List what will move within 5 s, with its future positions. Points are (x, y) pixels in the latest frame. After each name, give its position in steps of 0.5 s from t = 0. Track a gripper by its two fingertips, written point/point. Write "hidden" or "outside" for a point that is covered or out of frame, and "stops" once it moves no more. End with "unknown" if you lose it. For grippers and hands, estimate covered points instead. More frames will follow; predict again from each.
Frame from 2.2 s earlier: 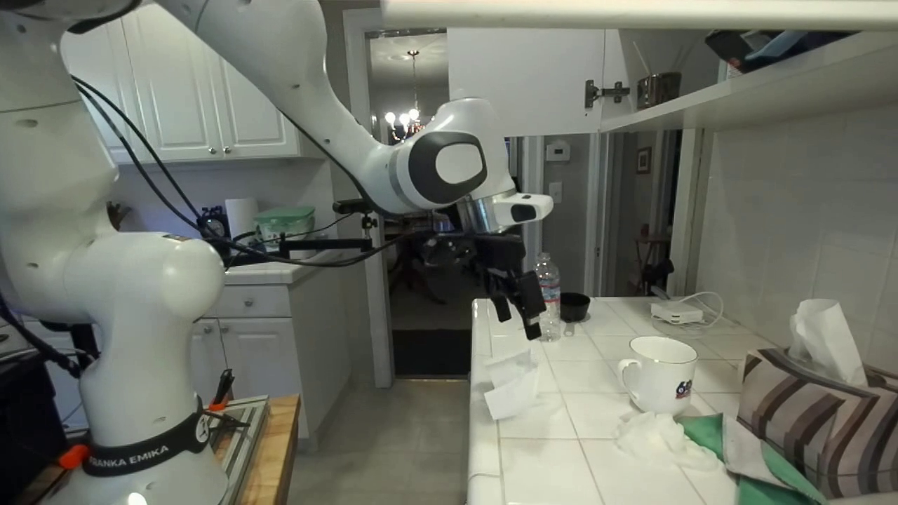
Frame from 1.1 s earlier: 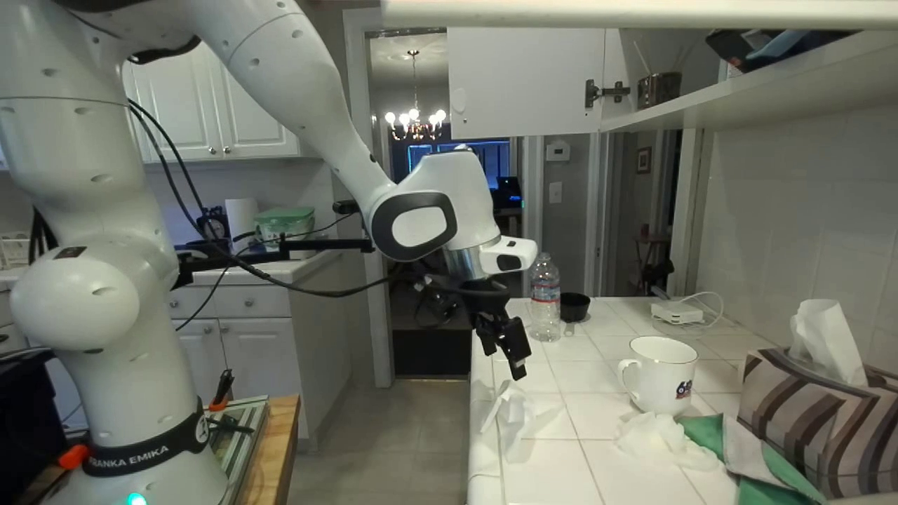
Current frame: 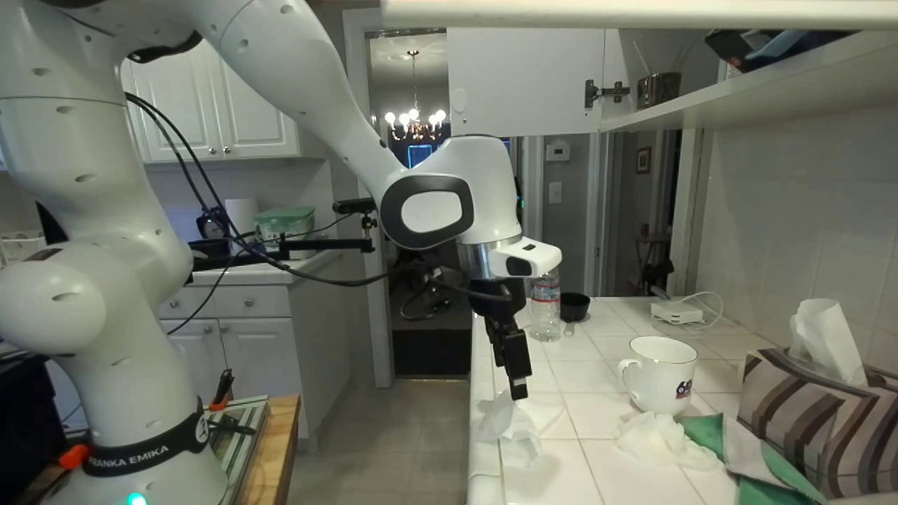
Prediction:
white tissue: (511, 425) (510, 426) (510, 427) (509, 428) (505, 430) (518, 423) (563, 412) (589, 403) (593, 401) stops
gripper: (520, 398)/(504, 368) (510, 403)/(494, 374) (517, 401)/(499, 372) (527, 423)/(507, 394) (508, 444)/(496, 421) (517, 432)/(514, 426) (569, 420)/(569, 419) (601, 414)/(601, 413) (608, 409)/(599, 400) (584, 398)/(581, 394) (585, 390)/(585, 390)

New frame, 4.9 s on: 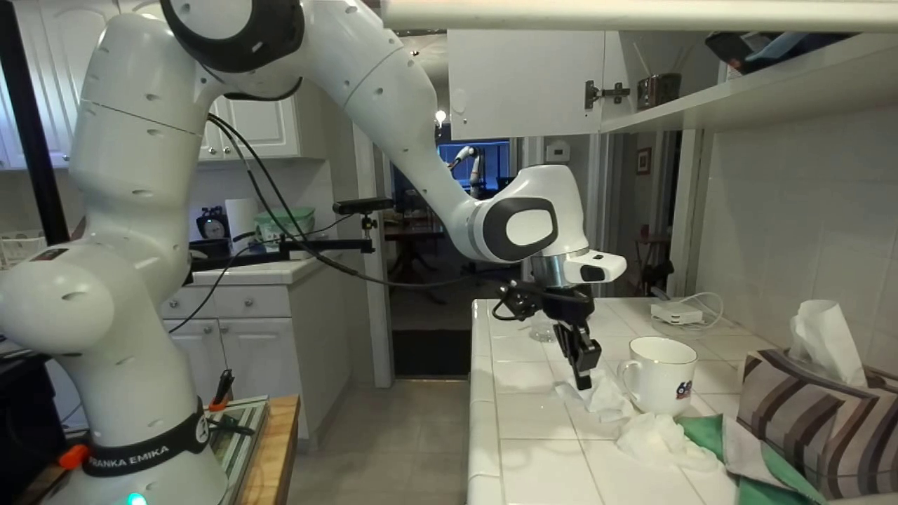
white tissue: (595, 397) (599, 402) (585, 379) (578, 365) (580, 361) (589, 362) (598, 363) (605, 356) (607, 353) (595, 348) (591, 346)
gripper: (585, 387)/(584, 387) (592, 408)/(592, 408) (586, 383)/(585, 383) (567, 352)/(566, 351) (594, 374)/(594, 374) (619, 380)/(619, 379) (615, 363)/(615, 363) (628, 355)/(628, 355) (627, 355)/(625, 354) (619, 354)/(600, 345) (602, 347)/(572, 328)

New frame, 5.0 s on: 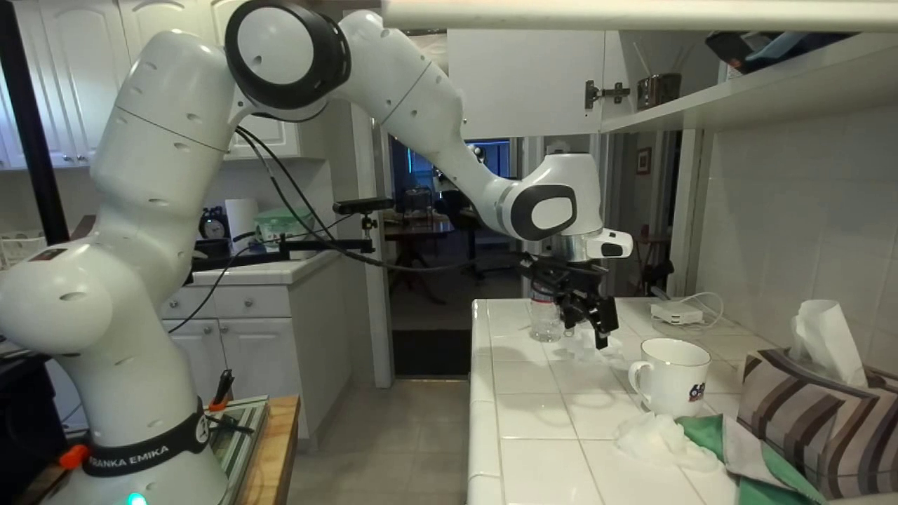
white tissue: (591, 346) (589, 346) (589, 346) (589, 349) (580, 365) (559, 399) (554, 438) (575, 431) (594, 402) (607, 381) (621, 359)
gripper: (602, 347)/(572, 328) (592, 353)/(564, 335) (589, 348)/(573, 338) (587, 353)/(587, 352) (582, 371)/(582, 371) (547, 410)/(546, 410) (541, 457)/(541, 456) (581, 434)/(580, 434) (590, 387)/(590, 386) (616, 346)/(616, 346) (631, 332)/(630, 332)

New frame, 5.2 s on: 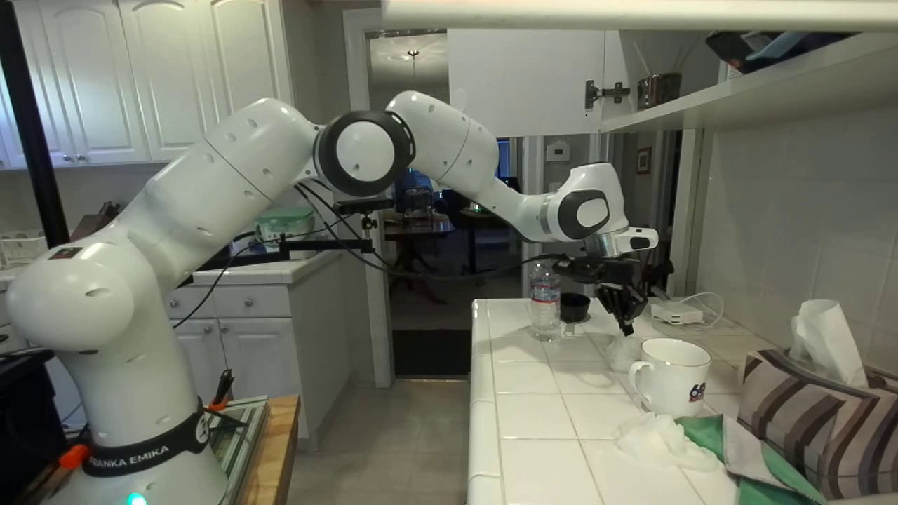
white tissue: (626, 351) (622, 344) (621, 358) (612, 361) (598, 353) (587, 351) (586, 353) (594, 346) (607, 335) (621, 335) (611, 353)
gripper: (628, 334)/(628, 334) (623, 349)/(623, 349) (619, 368)/(618, 367) (618, 379)/(603, 372) (616, 362)/(580, 345) (597, 356)/(572, 343) (594, 357)/(590, 355) (598, 344)/(598, 344) (606, 323)/(606, 323) (612, 344)/(611, 344) (618, 358)/(617, 358)

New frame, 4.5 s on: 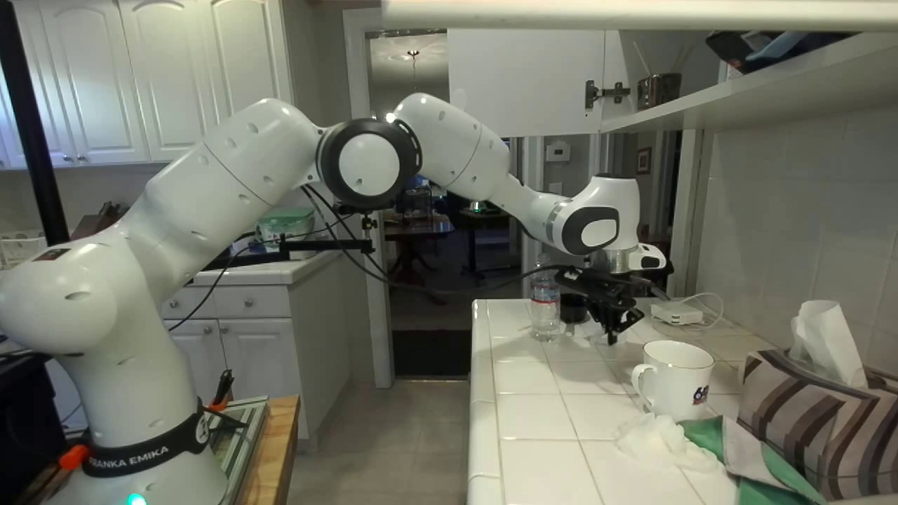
white tissue: (622, 334) (612, 352) (602, 370) (588, 393) (585, 430) (590, 464) (594, 434) (610, 418) (621, 415) (627, 421) (626, 427)
gripper: (612, 342)/(611, 342) (617, 356)/(616, 356) (610, 383)/(610, 383) (582, 402)/(582, 402) (570, 438)/(569, 437) (581, 481)/(581, 480) (591, 426)/(590, 426) (616, 411)/(615, 410) (656, 411)/(626, 402) (700, 449)/(634, 428) (668, 453)/(636, 442)

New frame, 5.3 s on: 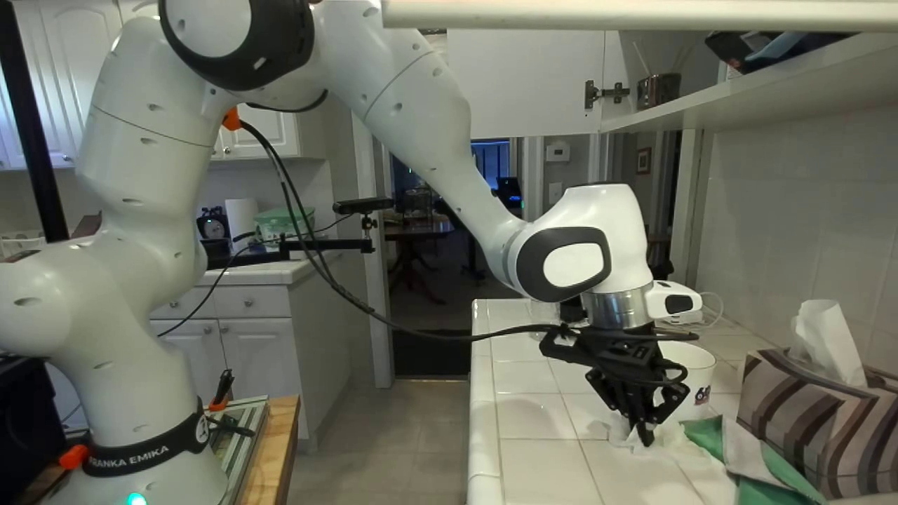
white tissue: (627, 429) (603, 411) (551, 384) (537, 369) (549, 372) (563, 392) (567, 421) (581, 441) (575, 383) (612, 359) (626, 358)
crumpled off-white tissue: (664, 438) (633, 416) (578, 386) (560, 371) (571, 374) (587, 395) (592, 424) (607, 446) (599, 389) (633, 366) (647, 362)
gripper: (648, 443)/(640, 440) (619, 420)/(617, 420) (567, 392)/(565, 391) (543, 372)/(542, 372) (567, 367)/(566, 367) (566, 394)/(565, 393) (574, 426)/(573, 425) (585, 447)/(585, 446) (582, 385)/(581, 384) (622, 359)/(621, 358) (638, 358)/(637, 357)

